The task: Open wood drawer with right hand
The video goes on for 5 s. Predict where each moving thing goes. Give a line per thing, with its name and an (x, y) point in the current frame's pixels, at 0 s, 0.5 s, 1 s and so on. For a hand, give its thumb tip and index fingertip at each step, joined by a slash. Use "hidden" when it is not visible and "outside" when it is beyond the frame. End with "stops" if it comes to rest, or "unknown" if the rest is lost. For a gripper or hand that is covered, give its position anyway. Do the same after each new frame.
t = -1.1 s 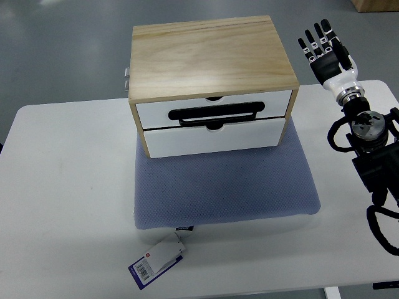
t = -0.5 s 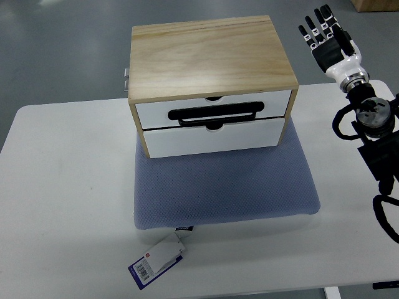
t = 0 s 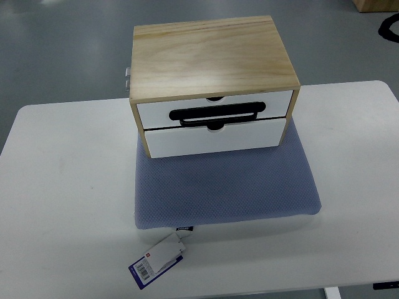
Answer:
white-fronted wooden drawer with black handle: (214, 110) (214, 110) (214, 110) (214, 110) (214, 110) (214, 110) (215, 113) (216, 120) (219, 127) (222, 132) (221, 130)
black and white robot hand: outside (213, 12)/(190, 0) (206, 106)/(171, 70) (210, 139)/(177, 100) (223, 146)/(194, 111) (230, 152)/(204, 117) (234, 163)/(207, 130) (238, 178)/(205, 144) (246, 191)/(207, 159) (253, 200)/(209, 167) (254, 196)/(209, 164)

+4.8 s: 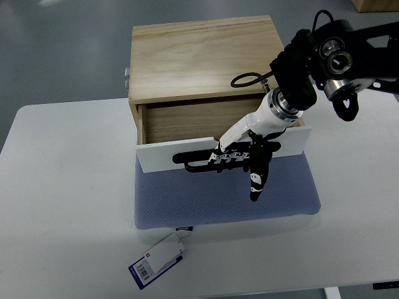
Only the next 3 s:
black and white robot hand: (254, 200)/(208, 168) (256, 191)/(210, 159) (249, 169)/(204, 132) (232, 114)/(185, 72) outside outside (357, 24)/(349, 2)

